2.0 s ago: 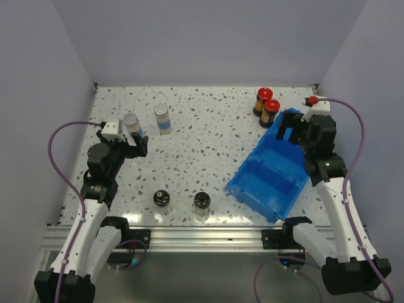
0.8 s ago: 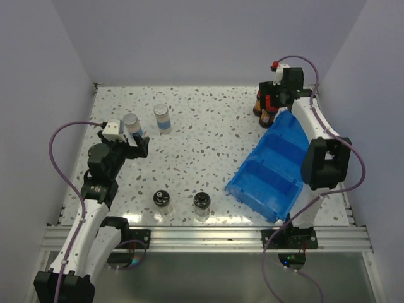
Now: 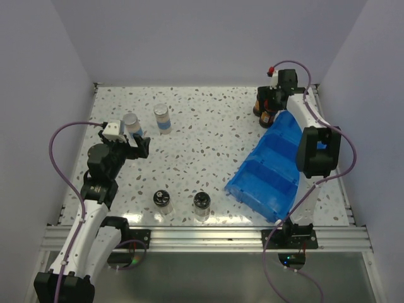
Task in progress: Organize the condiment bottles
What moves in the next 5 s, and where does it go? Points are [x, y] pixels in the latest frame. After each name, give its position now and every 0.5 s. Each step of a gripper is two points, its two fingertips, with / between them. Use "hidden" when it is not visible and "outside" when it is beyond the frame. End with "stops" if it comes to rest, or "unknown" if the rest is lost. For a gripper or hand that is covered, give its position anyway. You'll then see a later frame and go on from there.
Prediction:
red-lidded sauce jar: [269, 113] [268, 114] [275, 115] [294, 112] [302, 119] [304, 130] [305, 136] [307, 139] [307, 140] hidden [307, 140]
robot's right gripper: [260, 110]/[278, 108] [262, 110]/[276, 108] [260, 107]/[275, 105] [282, 99]/[298, 98] [297, 115]/[314, 116] [299, 123]/[316, 123] [299, 130]/[316, 131] [295, 125]/[317, 125] [261, 105]/[282, 100] [253, 100]/[273, 99] [253, 96]/[273, 95]

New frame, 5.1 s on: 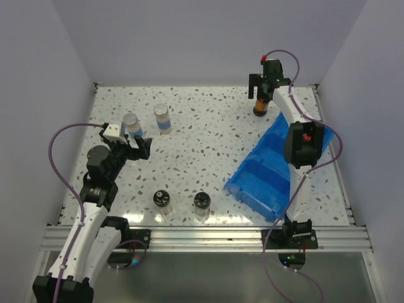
red-lidded sauce jar: [263, 102] [262, 102] [264, 103] [271, 102] [285, 113] [288, 122] [287, 127] [287, 127] hidden [287, 127] [287, 127]
robot's left gripper: [128, 135]/[150, 138] [128, 135]/[150, 138] [128, 135]/[151, 138] [129, 134]/[151, 139] [128, 134]/[151, 138] [129, 134]/[151, 139] [129, 134]/[151, 139] [129, 134]/[151, 138] [138, 122]/[157, 122] [150, 115]/[168, 113] [152, 113]/[170, 112]
robot's right gripper: [253, 96]/[272, 96] [256, 98]/[270, 97] [254, 104]/[269, 103] [265, 97]/[282, 96] [283, 109]/[300, 110] [282, 122]/[298, 122] [277, 122]/[298, 122] [276, 112]/[299, 107] [255, 137]/[270, 125] [252, 146]/[265, 133] [252, 146]/[265, 133]

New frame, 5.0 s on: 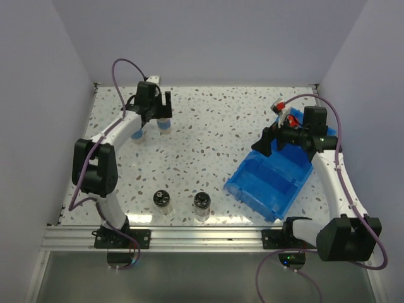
silver-capped bottle with blue label: [163, 119] [163, 119] [210, 124] [258, 130] [276, 147] [286, 152] [286, 152] [288, 153] stops
robot's left gripper: [152, 113]/[170, 112] [157, 113]/[170, 113] [200, 104]/[212, 110] [254, 118]/[265, 126] [274, 141]/[283, 149] [283, 145]/[294, 154] [282, 143]/[292, 153] [281, 146]/[291, 156] [280, 144]/[294, 157] [273, 142]/[289, 157] [205, 117]/[226, 127]
robot's right gripper: [252, 146]/[265, 133] [252, 146]/[265, 133] [259, 140]/[276, 128] [286, 123]/[311, 121] [301, 118]/[328, 123] [306, 117]/[333, 124] [308, 120]/[335, 126] [308, 123]/[335, 129] [308, 122]/[335, 128] [300, 119]/[326, 123] [272, 130]/[295, 122]

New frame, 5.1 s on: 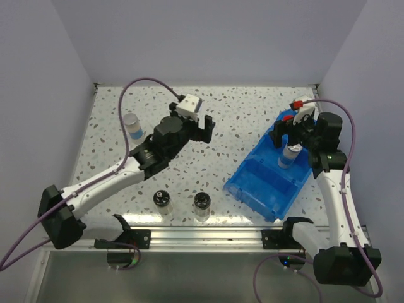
silver-capped bottle with blue label: [134, 128] hidden [134, 128] [142, 125] [160, 118] [228, 124] [265, 142] [271, 152] [274, 156] stops
robot's left gripper: [192, 114]/[214, 122] [115, 122]/[138, 115] [124, 135]/[143, 128] [125, 128]/[138, 124] [148, 118]/[161, 117] [225, 115]/[236, 122] [262, 134]/[271, 142] [267, 145]/[276, 154] [269, 150]/[280, 161] [268, 147]/[280, 161] [246, 135]/[260, 153]
robot's right gripper: [270, 132]/[291, 123] [260, 139]/[277, 127] [259, 140]/[276, 128] [259, 141]/[276, 129] [259, 141]/[277, 128] [279, 127]/[303, 122] [300, 119]/[327, 122] [301, 119]/[328, 123] [301, 119]/[328, 123] [301, 119]/[328, 123] [288, 122]/[314, 121]

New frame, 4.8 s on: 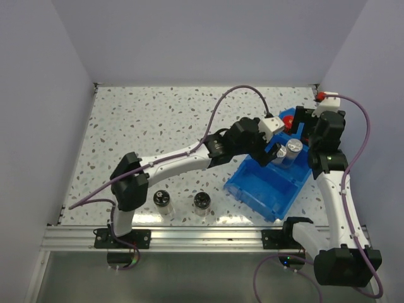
black-capped clear shaker: [202, 206] [202, 206] [202, 206] [202, 206] [202, 207] [202, 207] [212, 198] [247, 171] [254, 177] stops
robot's left gripper: [263, 140]/[276, 156] [192, 119]/[213, 134] [144, 136]/[169, 145] [129, 139]/[156, 144] [127, 139]/[154, 144] [126, 139]/[153, 144] [127, 140]/[153, 144] [128, 140]/[155, 144] [130, 140]/[156, 145] [131, 140]/[157, 145] [134, 140]/[160, 146]
robot's right gripper: [297, 119]/[324, 122] [265, 136]/[284, 124] [233, 194]/[227, 170] [219, 211]/[207, 191] [210, 218]/[198, 199] [204, 218]/[195, 204] [208, 208]/[199, 193] [246, 174]/[246, 156] [254, 186]/[257, 170] [249, 181]/[251, 166] [248, 184]/[251, 165]

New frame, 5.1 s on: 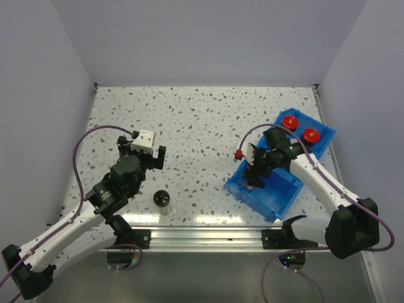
black-capped clear shaker: [163, 203] [163, 203] [163, 203] [163, 203] [163, 203] [168, 199] [198, 187] [247, 187] [267, 189] hidden hidden
robot's left gripper: [135, 140]/[161, 146] [150, 157]/[173, 160] [147, 185]/[169, 181] [149, 198]/[172, 195] [153, 204]/[174, 203] [153, 199]/[169, 200] [192, 179]/[205, 188] [242, 176]/[251, 189] [264, 178]/[271, 193] [266, 184]/[272, 200] [268, 185]/[273, 200]
robot's right gripper: [248, 184]/[252, 164] [243, 165]/[252, 144] [246, 162]/[258, 143] [246, 162]/[259, 143] [246, 162]/[259, 143] [247, 161]/[260, 142] [251, 155]/[268, 138] [274, 136]/[299, 129] [282, 132]/[309, 128] stops

